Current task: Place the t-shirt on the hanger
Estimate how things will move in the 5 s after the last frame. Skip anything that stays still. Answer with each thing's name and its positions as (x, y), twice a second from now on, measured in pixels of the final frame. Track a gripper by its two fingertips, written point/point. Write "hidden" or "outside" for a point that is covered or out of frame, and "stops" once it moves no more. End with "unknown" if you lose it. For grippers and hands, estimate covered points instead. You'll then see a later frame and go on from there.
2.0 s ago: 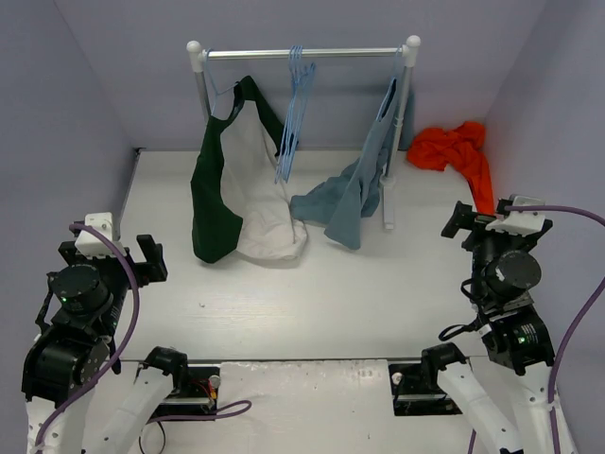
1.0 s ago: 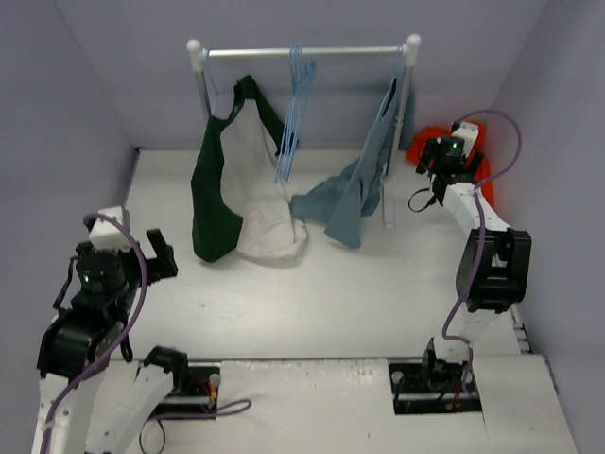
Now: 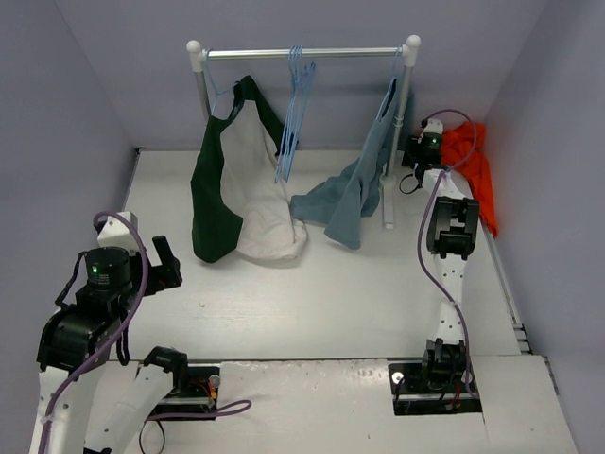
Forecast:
orange t-shirt: (460, 161) (463, 161) (441, 187) (340, 255) (252, 216) (274, 266) (284, 290) stops
left gripper: (93, 252)/(159, 238) (81, 255)/(148, 243) (71, 252)/(143, 238) (74, 247)/(147, 237) (70, 247)/(142, 238) (130, 251)/(184, 251) (209, 257)/(240, 264) (264, 268)/(287, 283) (275, 269)/(291, 284) (275, 268)/(285, 280) (270, 267)/(277, 274)
right gripper: (406, 161)/(435, 162) (431, 146)/(436, 146) (472, 124)/(475, 125) (338, 161)/(340, 164) (263, 165)/(265, 167) (317, 252)/(327, 252) (345, 293)/(367, 288) (350, 289)/(371, 286) (353, 288)/(375, 288) (354, 291)/(376, 291) (340, 299)/(361, 296)

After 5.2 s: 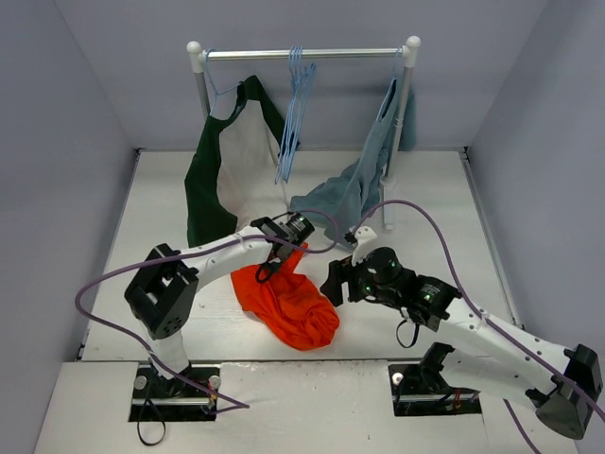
orange t-shirt: (284, 293) (283, 293) (283, 293) (286, 292) (288, 291) (287, 291) (287, 292) (288, 292) (287, 283) (287, 241) (282, 203)
left gripper: (268, 267)/(273, 270) (254, 267)/(259, 269) (242, 268)/(247, 270) (238, 273)/(242, 274) (237, 280)/(242, 280) (239, 284)/(244, 285) (240, 288)/(245, 288) (240, 288)/(245, 288) (245, 263)/(250, 263) (241, 179)/(246, 180) (214, 132)/(218, 133)
right gripper: (334, 304)/(354, 299) (302, 328)/(319, 318) (316, 304)/(323, 302) (334, 293)/(345, 293) (327, 293)/(344, 295) (300, 295)/(316, 298) (284, 297)/(299, 301) (292, 296)/(301, 299) (303, 266)/(307, 267) (324, 185)/(327, 184) (324, 145)/(327, 144)

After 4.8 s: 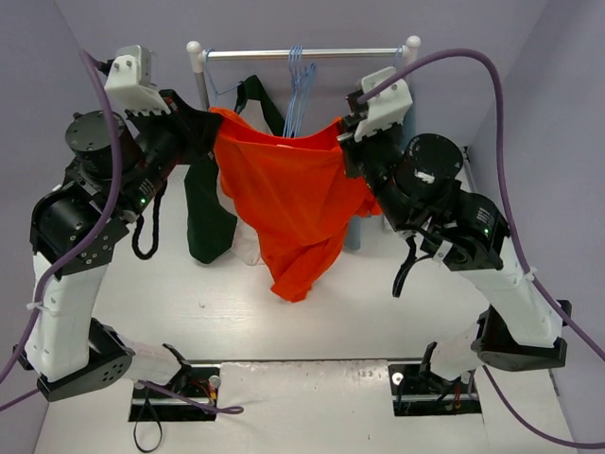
orange t-shirt: (294, 192) (259, 226) (272, 270) (280, 284) (285, 287) stops
light blue wire hanger: (299, 112) (299, 112) (299, 112) (299, 112) (299, 112) (299, 112) (299, 112) (300, 112) (303, 112) (306, 112) (317, 111)
left gripper: (216, 117)/(220, 118) (210, 161)/(215, 162) (235, 249)/(240, 250) (242, 288)/(250, 288) (232, 270)/(259, 272) (228, 237)/(261, 237) (216, 250)/(249, 250) (209, 264)/(242, 264) stops
right gripper: (339, 128)/(342, 127) (294, 181)/(297, 180) (316, 255)/(319, 254) (324, 281)/(329, 281) (316, 274)/(331, 274) (324, 225)/(341, 227) (308, 159)/(325, 160) (294, 137)/(310, 138) (296, 132)/(309, 133) (303, 132)/(308, 132) (316, 137)/(320, 137)

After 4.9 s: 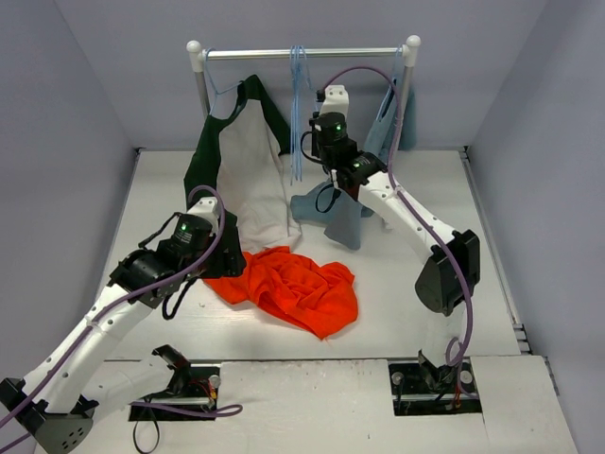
light blue wire hanger: (315, 112) (329, 105) (347, 101) (356, 129) (377, 170) (393, 193) (395, 197) (397, 200) (394, 202) (387, 207) (357, 230)
left gripper: (208, 269)/(241, 269) (208, 269)/(241, 269) (208, 269)/(241, 269) (210, 270)/(244, 270) (230, 280)/(261, 283) (242, 301)/(269, 305) (243, 310)/(265, 314) (250, 305)/(262, 307) (252, 294)/(257, 295) (246, 267)/(250, 267) (251, 248)/(255, 249)
right gripper: (315, 138)/(319, 138) (326, 132)/(330, 132) (343, 130)/(347, 130) (366, 162)/(370, 162) (393, 195)/(396, 195) (410, 216)/(414, 215) (411, 220)/(415, 219) (413, 222)/(417, 221) (411, 225)/(415, 224) (406, 232)/(409, 230) (383, 253)/(386, 250)

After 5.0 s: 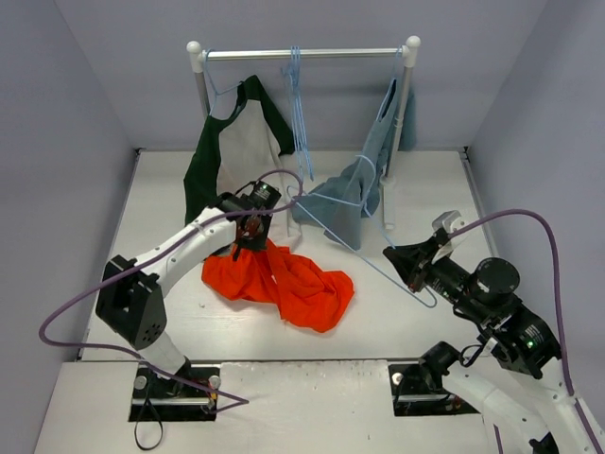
orange t-shirt: (281, 284) (279, 284) (276, 281) (272, 277) (262, 265) (254, 249) (249, 248) (247, 249) (245, 247) (244, 239) (242, 227)
light blue wire hanger: (357, 230) (336, 256) (320, 258) (305, 252) (285, 231) (268, 213) (259, 211) (260, 209) (263, 205) (261, 195) (256, 182)
left gripper: (251, 248)/(255, 249) (241, 252)/(246, 252) (238, 246)/(243, 247) (239, 235)/(244, 236) (229, 217)/(234, 218) (222, 205)/(226, 205) (213, 208)/(217, 208) (213, 207)/(218, 207) (211, 202)/(221, 202) (213, 189)/(234, 193) (223, 175)/(249, 182)
right gripper: (383, 253)/(386, 250) (361, 272)/(363, 269) (344, 273)/(346, 270) (327, 266)/(329, 263) (313, 251)/(315, 248) (290, 234)/(292, 230) (279, 230)/(281, 226) (284, 229)/(285, 225) (288, 229)/(290, 225) (283, 221)/(284, 217) (274, 208)/(276, 203)

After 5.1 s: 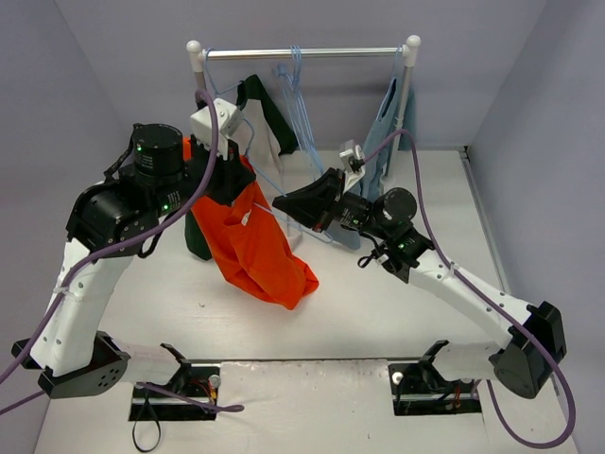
orange t-shirt: (241, 224) (237, 216) (234, 207) (238, 219) (236, 239) (230, 249) (222, 255) (226, 262) (231, 260) stops
light blue wire hanger: (254, 179) (244, 170) (243, 162) (246, 178) (246, 200) (245, 212) (240, 219) (239, 222) (242, 214) stops
left gripper: (226, 171)/(253, 179) (232, 177)/(261, 186) (201, 162)/(243, 186) (176, 152)/(221, 184) (197, 165)/(230, 194) (210, 183)/(232, 203) (222, 204)/(232, 215) (227, 212)/(230, 216) (232, 200)/(235, 204) stops
right gripper: (272, 204)/(274, 200) (276, 196)/(278, 192) (279, 189)/(281, 186) (282, 200)/(284, 197) (282, 218)/(284, 214) (284, 224)/(286, 220) (285, 228)/(286, 223) (307, 216)/(317, 197) (301, 230)/(322, 223) (263, 264)/(286, 269) (248, 260)/(271, 269)

